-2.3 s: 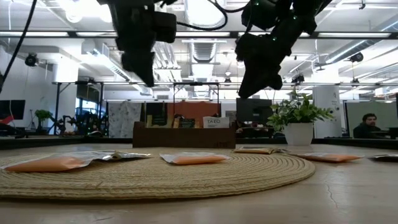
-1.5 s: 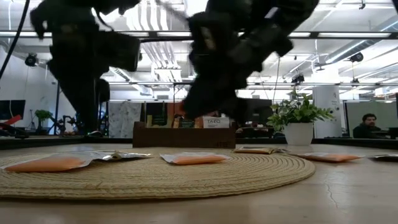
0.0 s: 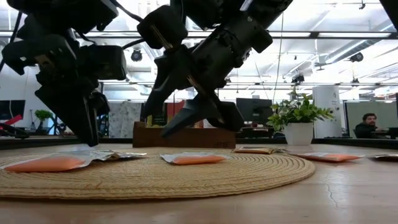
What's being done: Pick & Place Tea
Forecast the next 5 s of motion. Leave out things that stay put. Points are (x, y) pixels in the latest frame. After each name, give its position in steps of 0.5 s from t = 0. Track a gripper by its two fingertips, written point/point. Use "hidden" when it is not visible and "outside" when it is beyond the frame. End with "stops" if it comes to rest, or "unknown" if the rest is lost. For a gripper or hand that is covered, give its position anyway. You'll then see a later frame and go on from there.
green tea packet: (118, 156) (116, 149) (120, 151) (125, 156) (128, 156) (138, 156) (140, 155) (137, 152) (136, 153) (145, 139) (161, 110)
round woven placemat: (146, 172) (147, 172) (148, 173) (149, 173) (151, 173) (159, 174) (159, 174) (160, 175) (163, 176) (160, 175) (157, 175)
robot's left gripper: (93, 146)/(89, 143) (82, 158)/(79, 156) (87, 157)/(84, 154) (89, 158)/(87, 155) (99, 152)/(97, 150) (103, 170)/(101, 168) (101, 175)/(99, 173) (100, 179)/(98, 177) (101, 179)/(99, 176) (110, 159)/(109, 155) (127, 95)/(128, 90)
robot's right gripper: (145, 116)/(161, 133) (141, 133)/(159, 149) (132, 131)/(150, 147) (127, 118)/(144, 135) (140, 130)/(157, 145) (154, 137)/(172, 150) (147, 138)/(165, 153) (148, 142)/(167, 156) (145, 145)/(160, 157) (153, 134)/(153, 134) (185, 98)/(185, 98)

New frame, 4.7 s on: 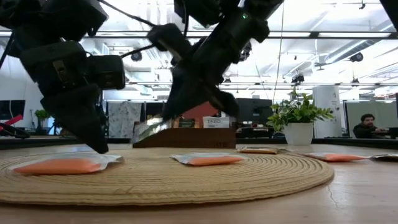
green tea packet: (150, 129) (169, 98) (169, 93) (159, 95) (155, 91) (153, 88) (152, 86) (151, 86) (149, 88) (145, 84) (132, 65)
robot's left gripper: (103, 154)/(102, 150) (127, 69)/(129, 63) (112, 55)/(114, 49) (104, 72)/(107, 67) (119, 70)/(121, 67) (137, 79)/(139, 75) (147, 79)/(150, 75) (150, 80)/(151, 78) (152, 80)/(152, 80) (145, 81)/(145, 81) (131, 56)/(131, 56)
robot's right gripper: (165, 118)/(165, 118) (184, 81)/(184, 81) (172, 80)/(172, 80) (168, 94)/(168, 94) (160, 80)/(160, 80) (159, 78)/(159, 78) (158, 77)/(158, 77) (158, 77)/(158, 77) (158, 77)/(158, 76) (170, 62)/(171, 63) (168, 69)/(168, 71)

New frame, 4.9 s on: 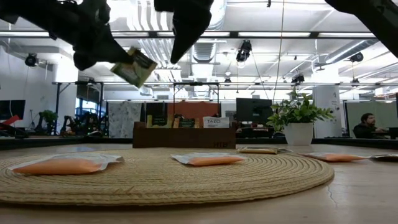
green tea packet: (134, 67) (129, 60) (136, 71) (142, 81) (152, 90) (163, 96) (165, 94) (166, 92) stops
robot's left gripper: (133, 63)/(133, 63) (125, 55)/(125, 55) (130, 67)/(130, 67) (138, 79)/(138, 79) (154, 91)/(154, 91) (163, 94)/(163, 94) (162, 92)/(162, 92) (164, 89)/(164, 89) (165, 87)/(165, 87) (165, 90)/(165, 89) (141, 97)/(143, 92)
robot's right gripper: (174, 62)/(174, 63) (155, 74)/(156, 78) (167, 55)/(171, 62) (169, 57)/(173, 64) (174, 63)/(178, 71) (176, 82)/(179, 89) (176, 83)/(179, 89) (175, 84)/(177, 88) (175, 85)/(176, 86) stops

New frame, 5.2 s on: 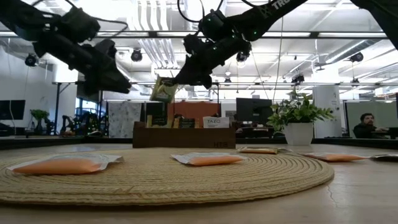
green tea packet: (164, 90) (155, 91) (156, 103) (157, 116) stops
robot's left gripper: (128, 92)/(130, 88) (123, 95)/(126, 91) (118, 110)/(121, 106) (121, 109)/(124, 105) (121, 109)/(123, 105) (120, 112)/(123, 108) (123, 103)/(126, 98) (130, 93)/(131, 87) (109, 88)/(108, 79) (109, 91)/(110, 82) (129, 90)/(130, 80)
robot's right gripper: (172, 83)/(172, 83) (165, 84)/(165, 84) (161, 101)/(161, 101) (163, 111)/(163, 111) (164, 119)/(164, 119) (162, 115)/(164, 116) (191, 91)/(193, 93) (236, 82)/(238, 85) (262, 90)/(263, 93) (320, 111)/(320, 115) (389, 121)/(392, 124)

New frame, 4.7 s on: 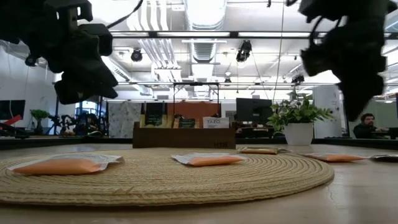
robot's left gripper: (115, 96)/(116, 86) (137, 87)/(138, 77) (148, 61)/(150, 50) (149, 60)/(151, 48) (151, 59)/(153, 48) (151, 59)/(153, 48) (155, 59)/(159, 48) (155, 59)/(159, 47) (154, 59)/(159, 47) (154, 59)/(160, 47) (155, 55)/(162, 43)
robot's right gripper: (350, 116)/(352, 121) outside outside outside outside outside (397, 119)/(397, 123) (397, 119)/(397, 123) outside stops

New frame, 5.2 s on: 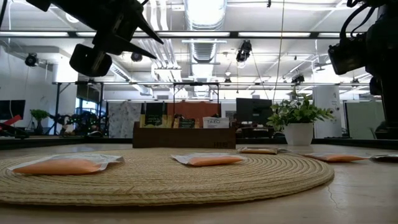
robot's left gripper: (156, 56)/(163, 44) (156, 57)/(163, 45) (156, 57)/(163, 45) (157, 57)/(163, 45) (156, 58)/(163, 46) (155, 61)/(161, 50) (158, 63)/(164, 53) (158, 67)/(164, 57) (160, 73)/(166, 63) (205, 78)/(209, 68) (238, 112)/(244, 105)
robot's right gripper: (397, 122)/(397, 127) (397, 122)/(397, 126) (397, 122)/(397, 126) (397, 122)/(397, 127) (397, 122)/(397, 127) (385, 119)/(386, 124) (359, 98)/(361, 108) (349, 89)/(353, 101) (331, 85)/(337, 98) (284, 120)/(294, 129) (274, 137)/(285, 145)

